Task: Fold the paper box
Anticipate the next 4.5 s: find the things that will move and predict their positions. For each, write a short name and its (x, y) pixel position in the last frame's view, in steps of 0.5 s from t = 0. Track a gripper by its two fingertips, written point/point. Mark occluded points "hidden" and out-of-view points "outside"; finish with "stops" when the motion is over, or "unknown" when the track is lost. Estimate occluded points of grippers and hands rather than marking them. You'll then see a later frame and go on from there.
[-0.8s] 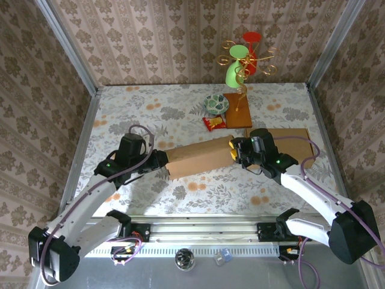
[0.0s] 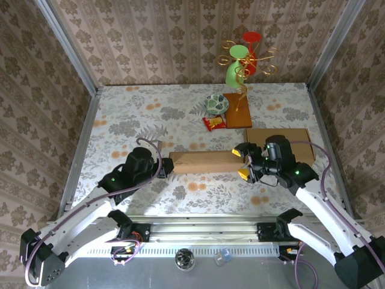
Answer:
robot's left gripper: (169, 161)/(172, 161) (166, 172)/(169, 172) (164, 174)/(168, 174) (132, 146)/(148, 136) (111, 150)/(129, 138) (113, 147)/(135, 142) (106, 147)/(128, 142) (113, 144)/(134, 142) (110, 139)/(131, 137) (112, 139)/(133, 137)
robot's right gripper: (233, 152)/(239, 169) (237, 164)/(240, 181) (238, 168)/(244, 184) (267, 135)/(287, 148) (270, 154)/(293, 160) (261, 139)/(283, 141) (267, 136)/(289, 139) (264, 137)/(285, 139) (260, 136)/(281, 137) (261, 132)/(282, 134)

